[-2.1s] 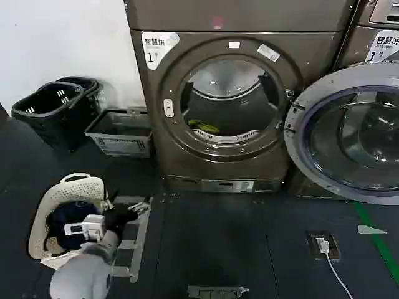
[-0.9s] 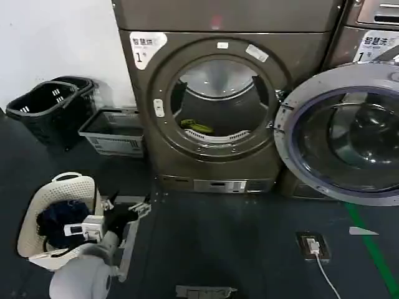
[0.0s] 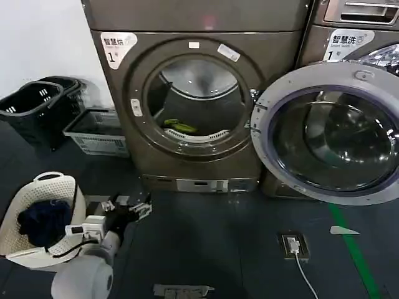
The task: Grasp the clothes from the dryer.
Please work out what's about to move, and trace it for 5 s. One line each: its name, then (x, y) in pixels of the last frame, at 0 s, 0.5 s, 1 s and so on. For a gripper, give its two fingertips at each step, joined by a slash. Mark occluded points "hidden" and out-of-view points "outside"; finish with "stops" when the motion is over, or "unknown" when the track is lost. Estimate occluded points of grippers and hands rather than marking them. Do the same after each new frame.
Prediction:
yellow cloth: (180, 126) (173, 127) (166, 126) (162, 128) (162, 131) (161, 138) (158, 146) (158, 155) (155, 164) (151, 175) (147, 185)

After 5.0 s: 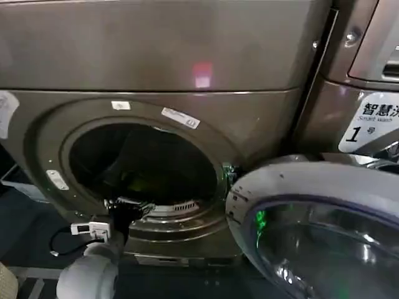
yellow cloth: (147, 185) (147, 192) (146, 191) (146, 191) (146, 191) (145, 191) (145, 191) (157, 189) (174, 169) (179, 160) (176, 162)
black two-finger gripper: (120, 188)/(153, 193) (121, 188)/(153, 192) (128, 173)/(155, 178) (141, 161)/(157, 176) (142, 181)/(144, 197) (138, 185)/(137, 201) (140, 188)/(141, 197) (150, 182)/(152, 187) (164, 160)/(167, 163) (169, 148)/(173, 150) (165, 146)/(169, 148)

